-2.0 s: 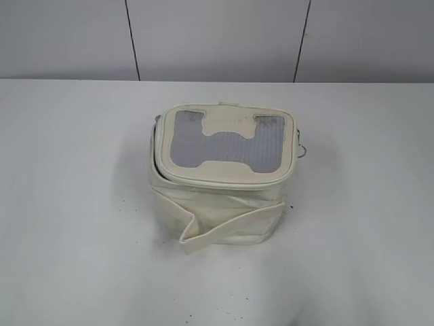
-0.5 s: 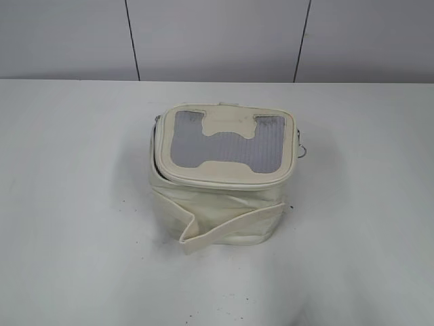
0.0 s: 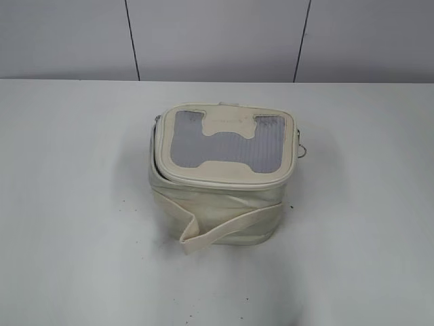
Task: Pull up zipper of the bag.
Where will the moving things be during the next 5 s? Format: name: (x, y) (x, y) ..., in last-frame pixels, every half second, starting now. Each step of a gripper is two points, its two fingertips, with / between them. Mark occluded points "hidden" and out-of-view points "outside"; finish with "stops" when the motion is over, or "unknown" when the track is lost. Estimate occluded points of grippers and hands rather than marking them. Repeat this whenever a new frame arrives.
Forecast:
metal ring zipper pull: (157, 120) (157, 120) (157, 120) (157, 120) (157, 120) (155, 120) (153, 120) (151, 120) (150, 120) (150, 120) (149, 124)
robot's left gripper: outside (19, 83)/(35, 85) (93, 122)/(108, 121) (107, 107)/(121, 106) (107, 114)/(124, 113) (108, 125)/(123, 129) (93, 108)/(111, 124) (124, 89)/(131, 120) (139, 93)/(138, 126) (151, 106)/(149, 133) (142, 120)/(142, 128)
robot's right gripper: outside (397, 68)/(421, 54) (228, 46)/(244, 29) (184, 87)/(199, 73) (191, 114)/(205, 99) (194, 121)/(200, 115) (195, 121)/(197, 119) stops

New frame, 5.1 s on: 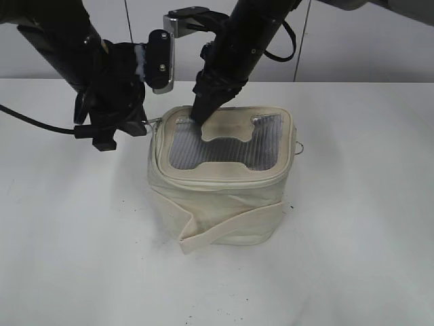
cream zippered bag with mesh lid: (221, 176) (220, 176) (220, 177) (220, 176) (221, 175) (224, 175) (228, 174) (232, 174) (235, 172) stops
metal ring zipper pull: (149, 125) (147, 132) (145, 139) (141, 147) (141, 153) hidden hidden hidden hidden hidden hidden
robot's left gripper: (139, 122)/(139, 129) (141, 127)/(141, 127) (132, 143)/(132, 143) (126, 155)/(126, 155) (128, 164)/(128, 164) (121, 185)/(121, 185) (163, 213)/(163, 213) (236, 217)/(236, 217) (275, 203)/(276, 204) (295, 195)/(296, 196) (284, 210)/(288, 212)

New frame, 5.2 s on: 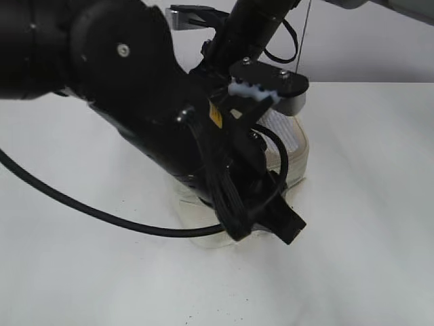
cream zippered bag with mesh lid: (235, 171) (234, 170) (234, 170) (234, 170) (234, 171) (235, 173) (239, 177) stops
metal ring zipper pull: hidden (244, 205) (240, 202) (239, 202) (240, 203) (240, 206) (237, 212) (231, 220) stops
robot's left gripper: (269, 211)/(282, 223) (189, 102)/(216, 115) (169, 68)/(194, 75) (230, 69)/(254, 75) (250, 98)/(270, 105) (257, 116)/(258, 117) (270, 122)/(271, 123) (275, 123)/(277, 124) (270, 121)/(271, 122) stops
robot's right gripper: (195, 117)/(200, 115) (214, 88)/(233, 81) (283, 61)/(303, 58) (324, 103)/(341, 98) (328, 120)/(342, 116) (332, 117)/(347, 112) (339, 136)/(354, 132) (346, 166)/(361, 159) (310, 165)/(322, 156) (292, 151)/(293, 150) (314, 155)/(314, 155)

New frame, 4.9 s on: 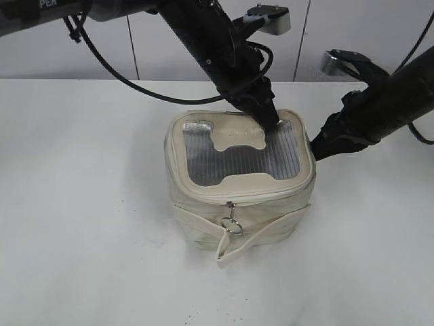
metal ring zipper pull: (232, 221) (229, 222) (227, 226) (223, 227) (222, 224) stops
metal ring zipper pull: hidden (320, 157) (332, 180) (289, 208) (253, 219) (242, 221) stops
robot's left gripper: (271, 123)/(272, 124) (272, 124)/(274, 125) (273, 125)/(274, 126) (275, 127)/(276, 128) (273, 128)/(275, 129) (266, 118)/(278, 125) (182, 39)/(205, 50) outside outside outside outside
robot's right gripper: (310, 155)/(310, 155) (326, 166)/(326, 166) (348, 196)/(348, 196) (311, 253)/(311, 253) (218, 243)/(219, 243) (251, 229)/(295, 213) (374, 164)/(426, 157) outside outside outside outside

